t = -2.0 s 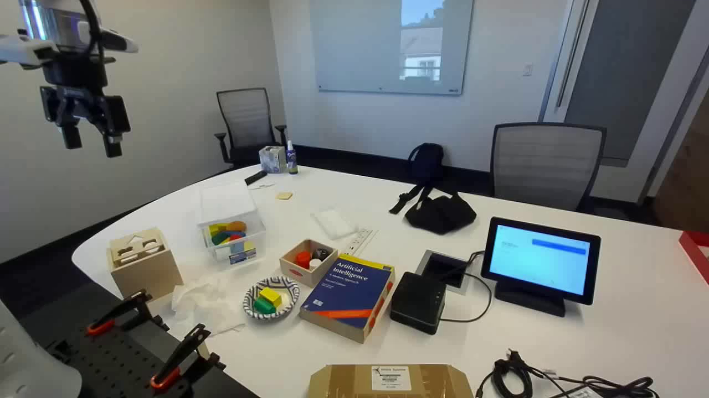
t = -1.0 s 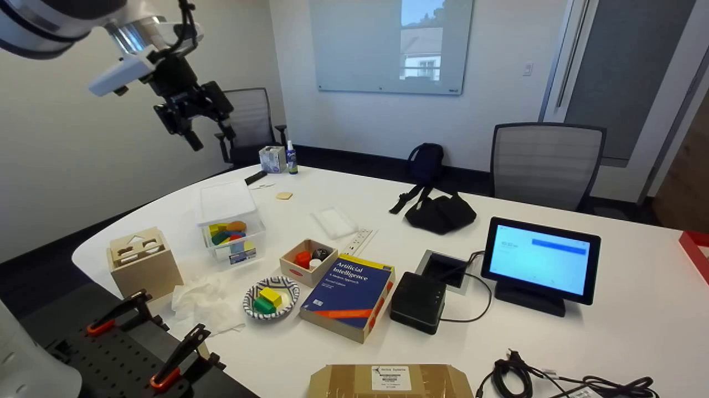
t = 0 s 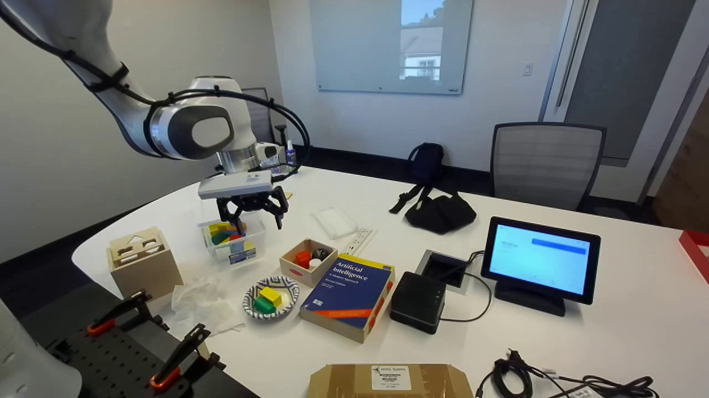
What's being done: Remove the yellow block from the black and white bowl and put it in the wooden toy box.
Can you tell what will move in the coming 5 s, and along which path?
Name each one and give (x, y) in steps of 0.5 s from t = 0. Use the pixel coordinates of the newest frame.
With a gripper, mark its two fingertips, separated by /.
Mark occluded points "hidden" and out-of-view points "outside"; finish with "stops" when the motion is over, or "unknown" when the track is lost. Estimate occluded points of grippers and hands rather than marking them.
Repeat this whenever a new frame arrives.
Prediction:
gripper: (279, 227)/(244, 233) (284, 251)/(250, 259) (284, 272)/(251, 281) (284, 272)/(250, 281) (280, 281)/(248, 291) (284, 286)/(254, 296) (287, 288)/(257, 299) (286, 287)/(256, 298) (286, 283)/(258, 294) (279, 289)/(266, 294) (277, 289)/(267, 293)

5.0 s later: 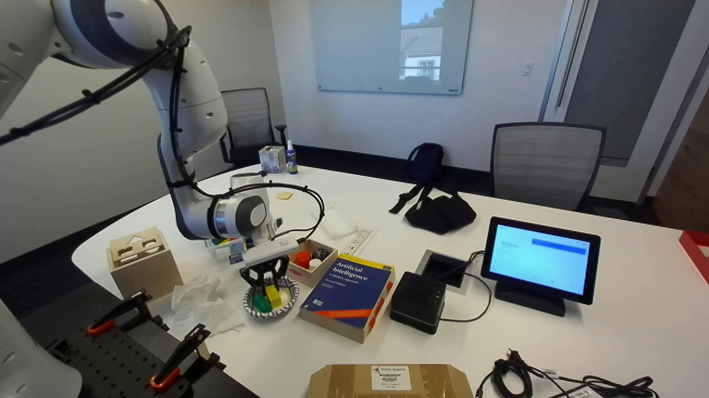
yellow block: (273, 296) (259, 278) (242, 259) (217, 240) (190, 221) (171, 221) (163, 218) (161, 213) (159, 214) (149, 212) (137, 212)
gripper: (277, 289)/(267, 293) (271, 276)/(261, 281) (251, 253)/(242, 259) (219, 237)/(211, 243) (188, 210)/(179, 216) (170, 215)/(162, 221) (159, 210)/(153, 217) (158, 208)/(152, 214) (158, 208)/(152, 215) (145, 205)/(140, 212) (134, 202)/(128, 209)

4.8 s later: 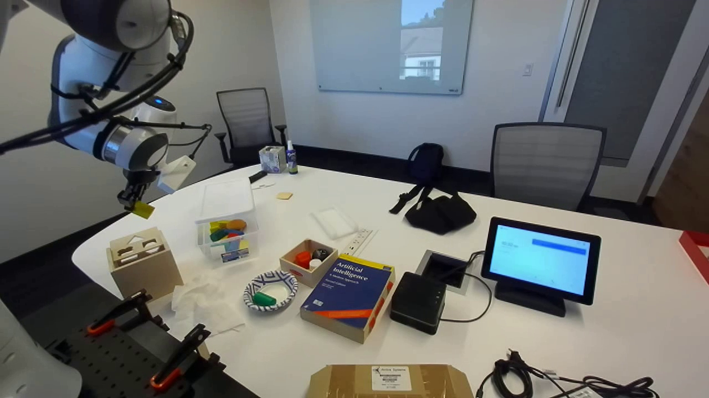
yellow block: (141, 209) (130, 217) (128, 224) (128, 227) (129, 227) (131, 229) (136, 231) (139, 232) (142, 234) stops
gripper: (137, 202)/(131, 209) (129, 208)/(122, 215) (125, 219)/(118, 225) (126, 218)/(120, 225) (128, 220)/(123, 226) (131, 223)/(126, 229) (135, 224)/(130, 230) (138, 224)/(134, 229) (141, 227)/(137, 233) stops

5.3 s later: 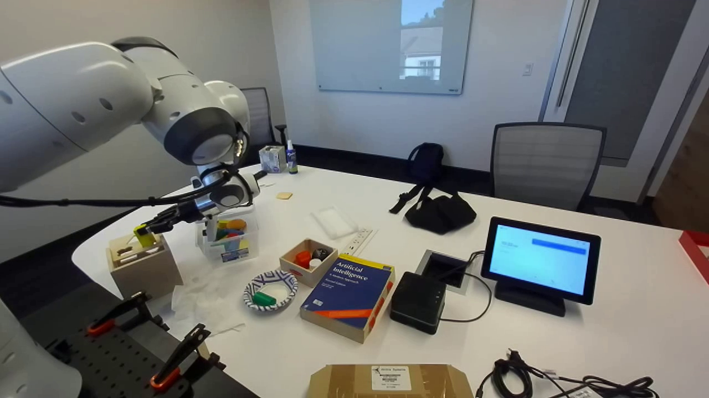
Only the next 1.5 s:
gripper: (144, 229)/(140, 234) (142, 229)/(140, 234) (147, 225)/(143, 237) (145, 208)/(138, 223)

